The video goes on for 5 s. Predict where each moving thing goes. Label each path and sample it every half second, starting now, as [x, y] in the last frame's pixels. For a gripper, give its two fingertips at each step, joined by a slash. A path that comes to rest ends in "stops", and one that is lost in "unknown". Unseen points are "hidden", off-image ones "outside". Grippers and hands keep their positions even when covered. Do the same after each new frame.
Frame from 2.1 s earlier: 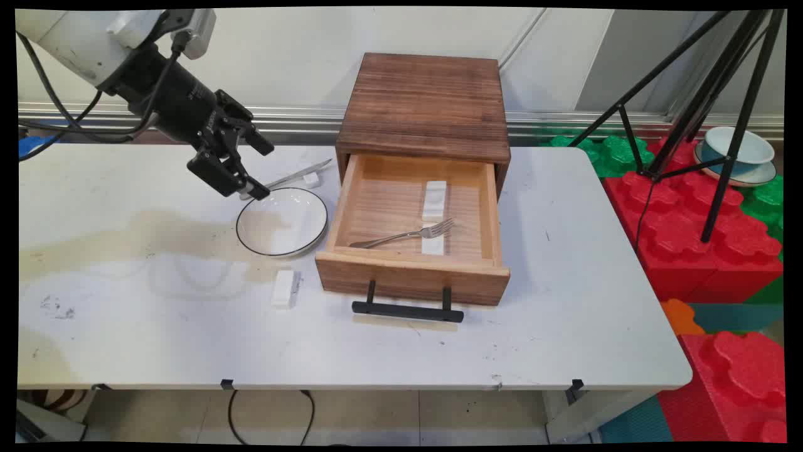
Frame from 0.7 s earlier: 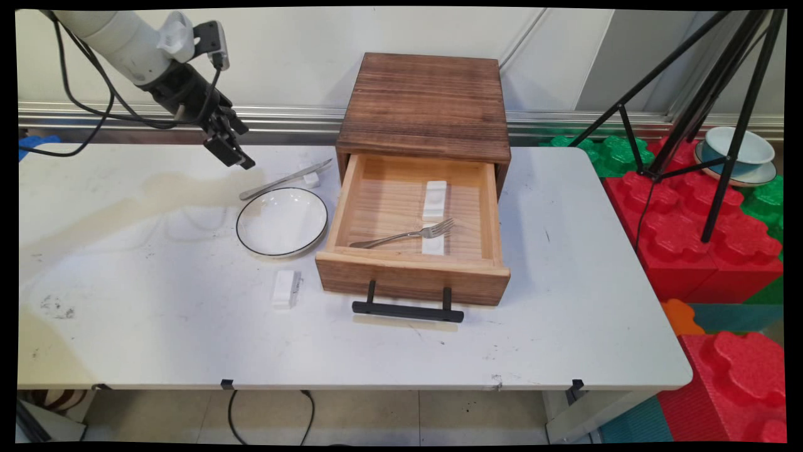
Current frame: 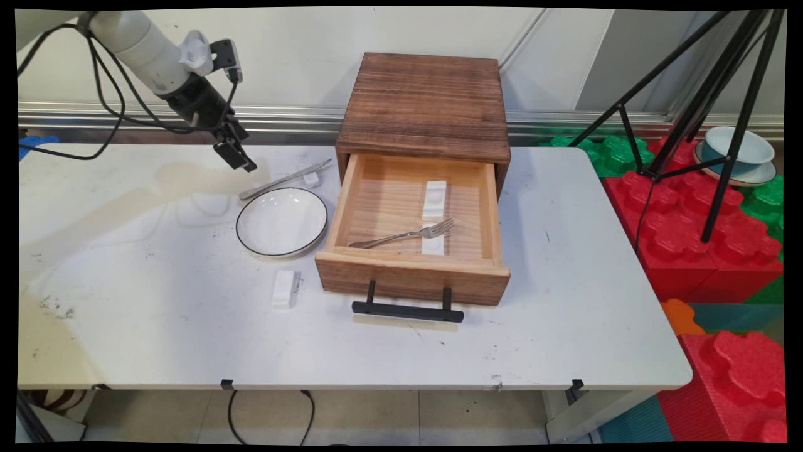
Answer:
silver table knife: [286, 180] [286, 180] [286, 180] [286, 180] [286, 180] [285, 177] [285, 176] [283, 175] [279, 172] [271, 166] [261, 159]
robot gripper: [252, 168]/[243, 136] [263, 174]/[254, 142] [273, 179]/[265, 149] [278, 183]/[270, 154] [282, 187]/[274, 160] [285, 182]/[280, 169] [286, 180]/[284, 173] [285, 179]/[282, 173] [281, 176]/[279, 169] [274, 171]/[271, 164] [262, 164]/[260, 157]

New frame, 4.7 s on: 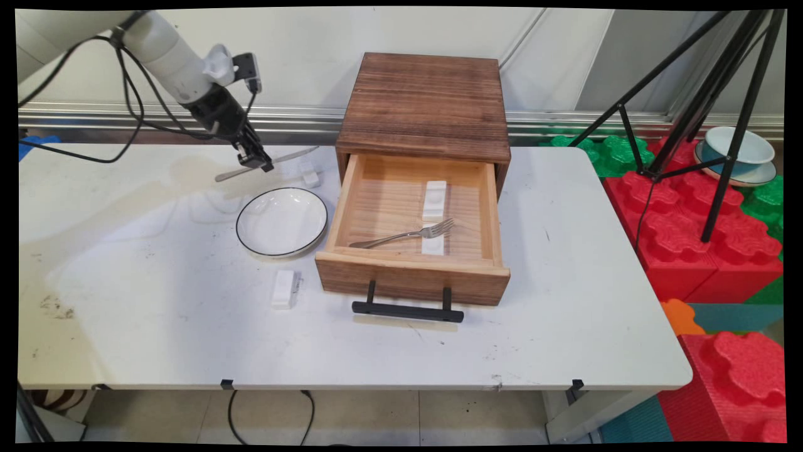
silver table knife: [266, 163] [257, 156] [252, 151] [271, 136] [306, 126] [353, 131] [399, 136] [416, 153] [433, 169] [424, 183] [415, 194]
robot gripper: [269, 168]/[266, 161] [257, 161]/[255, 154] [253, 157]/[253, 149] [270, 144]/[271, 135] [306, 133]/[307, 124] [352, 138]/[353, 129] [398, 143]/[399, 134] [415, 159]/[416, 151] [433, 176]/[433, 168] [423, 189]/[423, 181] [414, 200]/[414, 192]

